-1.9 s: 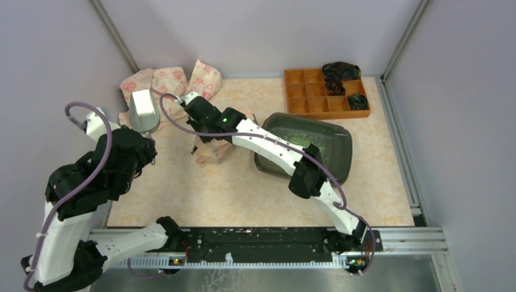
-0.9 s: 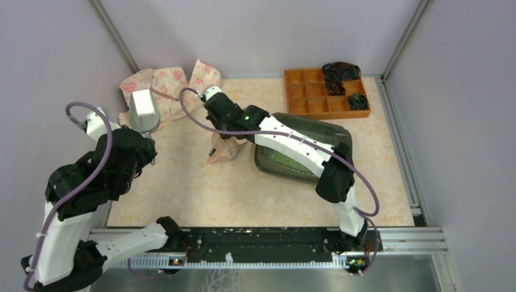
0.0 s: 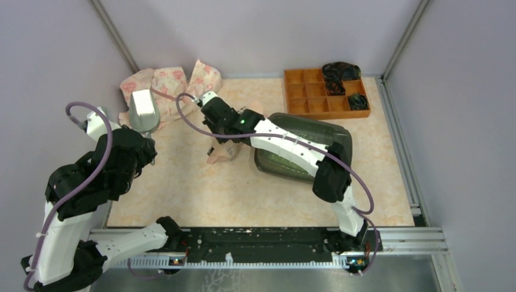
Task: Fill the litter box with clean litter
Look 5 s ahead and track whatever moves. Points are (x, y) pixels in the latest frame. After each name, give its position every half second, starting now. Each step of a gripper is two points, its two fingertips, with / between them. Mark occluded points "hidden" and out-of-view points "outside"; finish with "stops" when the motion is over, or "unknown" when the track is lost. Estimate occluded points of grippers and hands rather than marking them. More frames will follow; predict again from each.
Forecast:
peach cat litter bag: (232, 134) (233, 134) (232, 134) (231, 135) (233, 134) (235, 134) (237, 134) (238, 130) (240, 125) (242, 124) (244, 123)
grey metal scoop: (145, 118) (145, 118) (147, 118) (151, 119) (161, 119) (171, 119) (181, 119) (194, 126) (208, 136) (219, 143) (230, 150)
robot's left gripper: (148, 142)/(151, 140) (148, 142)/(151, 140) (148, 143)/(151, 141) (149, 143)/(152, 141) (167, 143)/(170, 142) (181, 140)/(184, 139) (179, 140)/(183, 139) (181, 142)/(185, 141) (199, 153)/(202, 152) (207, 161)/(210, 161) (216, 166)/(219, 166)
robot's right gripper: (220, 134)/(221, 133) (222, 137)/(223, 136) (217, 131)/(218, 130) (218, 132)/(220, 130) (244, 127)/(259, 125) (252, 123)/(268, 128) (250, 132)/(266, 140) (244, 122)/(255, 130) (244, 99)/(245, 99) (252, 96)/(252, 96) (256, 105)/(256, 105)

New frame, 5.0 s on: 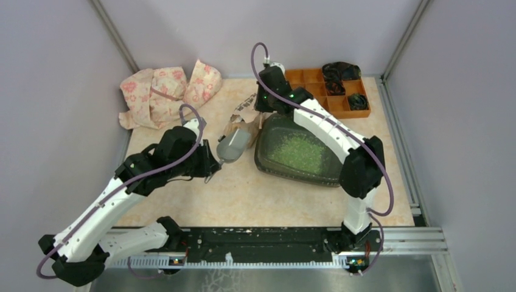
peach cat litter bag: (244, 123) (249, 126) (249, 127) (249, 127) (249, 127) (249, 128) (249, 128) (248, 131) (247, 134) (243, 141) (237, 136)
grey metal scoop: (231, 150) (235, 149) (238, 151) (238, 152) (237, 152) (236, 153) (235, 155) (235, 168) (236, 185) (243, 192) (237, 194)
robot's left gripper: (217, 166)/(219, 166) (223, 163)/(226, 163) (225, 166)/(227, 166) (227, 171)/(229, 171) (224, 169)/(227, 168) (224, 172)/(226, 171) (222, 172)/(225, 171) (219, 169)/(221, 168) (213, 162)/(215, 161) (213, 157)/(213, 157) (208, 160)/(212, 158)
robot's right gripper: (257, 106)/(257, 106) (264, 109)/(264, 109) (265, 112)/(265, 112) (264, 113)/(265, 113) (264, 113)/(264, 113) (264, 114)/(264, 114) (264, 114)/(265, 114) (265, 116)/(265, 116) (265, 118)/(266, 118) (257, 121)/(257, 121) (248, 113)/(248, 113)

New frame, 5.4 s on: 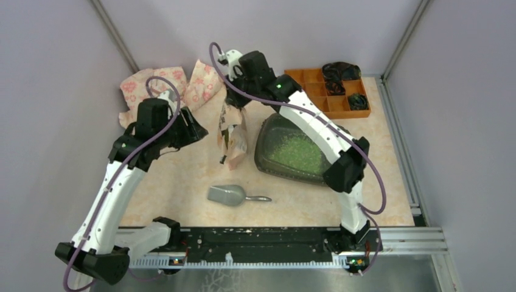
peach cat litter bag: (233, 133) (218, 129) (209, 137) (201, 144) (197, 147) stops
robot's left gripper: (194, 136)/(206, 132) (176, 138)/(190, 131) (175, 144)/(189, 138) (172, 142)/(187, 135) (173, 144)/(190, 135) (150, 140)/(165, 127) (139, 145)/(152, 131) stops
robot's right gripper: (226, 101)/(227, 101) (208, 122)/(208, 122) (205, 143)/(208, 133) (217, 102)/(217, 102) (218, 121)/(218, 121) (222, 133)/(222, 133) (219, 124)/(219, 124) (218, 128)/(218, 128) (218, 133)/(218, 133) (219, 130)/(219, 129) (223, 127)/(223, 126)

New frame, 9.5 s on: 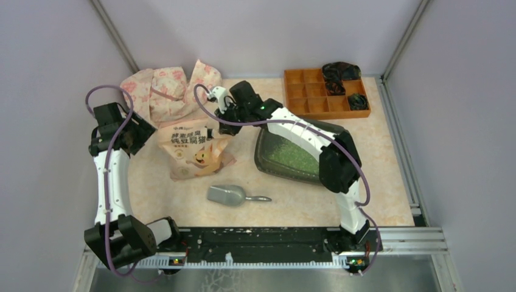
robot's left gripper: (143, 143)/(155, 129) (143, 142)/(154, 129) (144, 142)/(155, 129) (144, 142)/(155, 129) (143, 143)/(155, 129) (164, 142)/(173, 129) (171, 132)/(178, 121) (169, 127)/(176, 116) (169, 116)/(175, 105) (170, 126)/(178, 114) (166, 118)/(174, 107)
robot's right gripper: (220, 132)/(220, 132) (222, 130)/(222, 129) (224, 127)/(224, 127) (219, 131)/(219, 131) (218, 150)/(219, 148) (211, 155)/(212, 149) (210, 154)/(211, 152) (208, 162)/(209, 154) (212, 160)/(212, 159) (210, 160)/(213, 150) (205, 150)/(210, 137)

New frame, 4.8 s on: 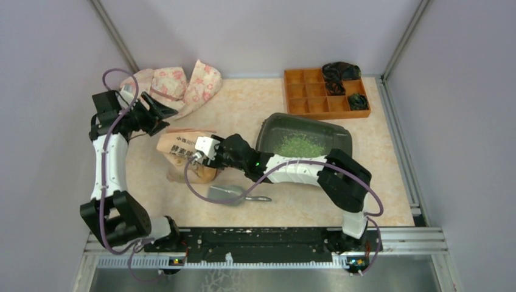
peach cat litter bag: (192, 155) (192, 153) (193, 152) (193, 152) (193, 152) (193, 152) (193, 153) (194, 153) (204, 146) (226, 139) (237, 137)
robot's left gripper: (169, 122)/(177, 111) (153, 121)/(167, 105) (152, 129)/(166, 112) (154, 131)/(168, 114) (154, 130)/(168, 114) (157, 134)/(171, 118) (157, 134)/(171, 118) (161, 133)/(176, 119) (165, 133)/(182, 121) (169, 132)/(186, 120) (187, 128)/(205, 118)
robot's right gripper: (209, 156)/(213, 143) (199, 148)/(205, 135) (221, 109)/(227, 99) (218, 141)/(221, 133) (205, 119)/(208, 115) (202, 123)/(205, 119) (200, 128)/(204, 123) (200, 143)/(201, 142) (209, 122)/(210, 122) (238, 109)/(238, 109) (239, 108)/(239, 108)

